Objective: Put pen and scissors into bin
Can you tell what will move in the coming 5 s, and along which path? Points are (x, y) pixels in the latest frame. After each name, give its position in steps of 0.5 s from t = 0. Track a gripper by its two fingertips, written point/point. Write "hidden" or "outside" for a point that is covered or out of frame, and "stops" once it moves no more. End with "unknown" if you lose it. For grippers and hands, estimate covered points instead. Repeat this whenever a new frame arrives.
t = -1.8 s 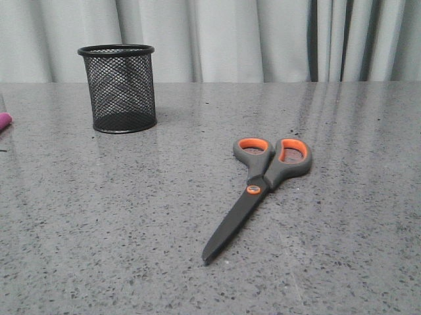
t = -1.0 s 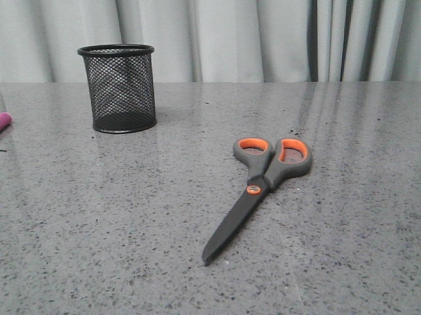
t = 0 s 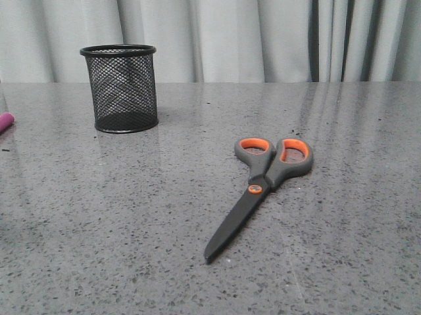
pink pen: (4, 121) (4, 121) (4, 121) (4, 121) (47, 28) (84, 19) (114, 35) (120, 76) stops
robot's left gripper: outside (15, 101)/(43, 94) (22, 127)/(49, 124) (27, 145)/(51, 143) (99, 43)/(105, 41) outside (160, 35)/(165, 34) (143, 15)/(172, 7) outside stops
robot's right gripper: outside outside outside outside outside outside outside outside outside (296, 16)/(335, 45) (245, 82)/(296, 109)

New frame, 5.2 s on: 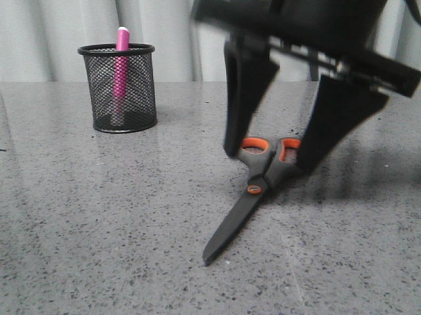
pink pen: (120, 76) (120, 76) (120, 76) (120, 76) (120, 76) (118, 76) (113, 75) (109, 73) (108, 71) stops
grey and orange scissors: (259, 184) (258, 183) (258, 182) (270, 164) hidden hidden hidden (105, 12) (106, 27) (107, 43) (107, 46)
black mesh bin: (120, 89) (120, 89) (120, 89) (120, 89) (120, 89) (118, 88) (115, 87) (112, 85) (116, 84) (121, 84) (122, 83)
robot's right gripper: (234, 144)/(290, 159) (226, 146)/(280, 161) (226, 176)/(278, 187) (256, 190)/(278, 193) outside outside (113, 39)/(125, 37) outside (110, 23)/(123, 23) (107, 28)/(135, 30) outside

